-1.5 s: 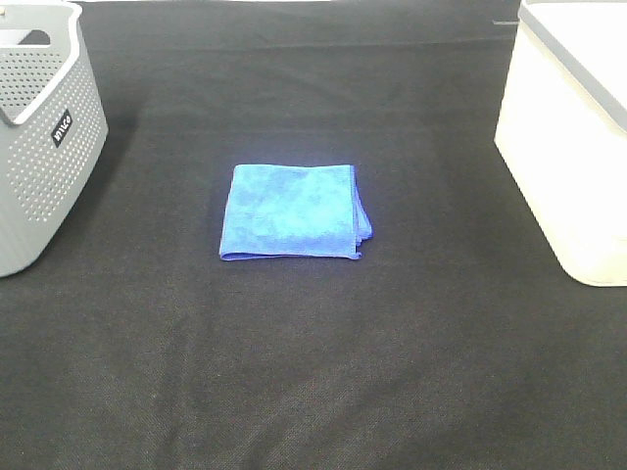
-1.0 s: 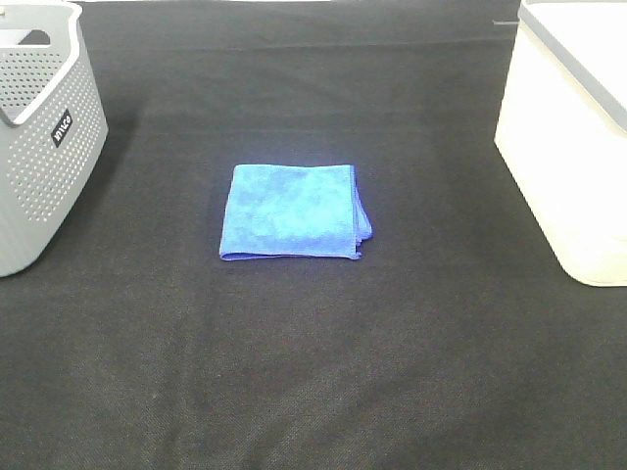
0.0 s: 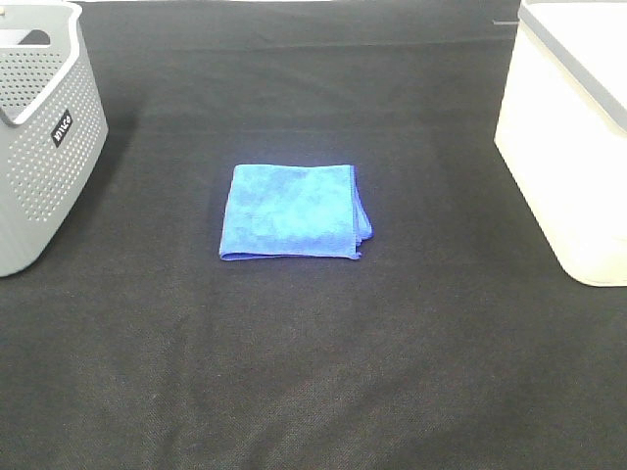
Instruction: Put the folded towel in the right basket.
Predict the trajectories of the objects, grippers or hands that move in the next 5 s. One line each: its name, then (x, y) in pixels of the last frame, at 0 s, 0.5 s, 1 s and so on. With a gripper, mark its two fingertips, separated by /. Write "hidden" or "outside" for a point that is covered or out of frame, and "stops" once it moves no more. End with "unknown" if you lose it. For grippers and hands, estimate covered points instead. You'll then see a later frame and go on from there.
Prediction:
black gripper: outside outside outside outside outside outside outside outside (344, 146)/(415, 171) (333, 171)/(395, 193) (327, 189)/(384, 211)

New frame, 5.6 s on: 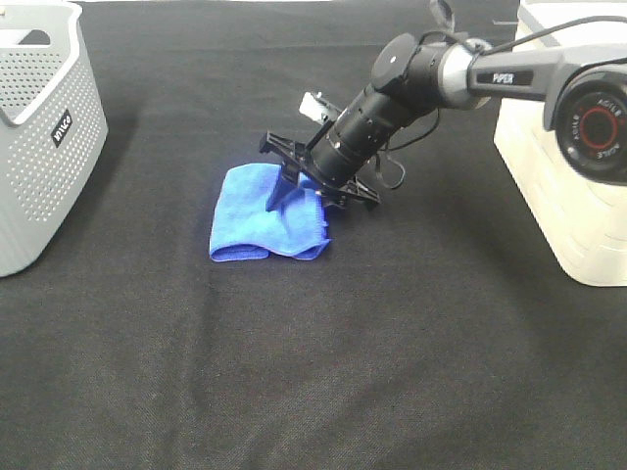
folded blue towel: (269, 213) (269, 216) (312, 90) (469, 6) (605, 45) (621, 72) (623, 91) stops
black gripper: (268, 210)/(313, 220) (279, 209)/(295, 211) (271, 97)/(285, 100) outside outside outside outside outside outside outside outside

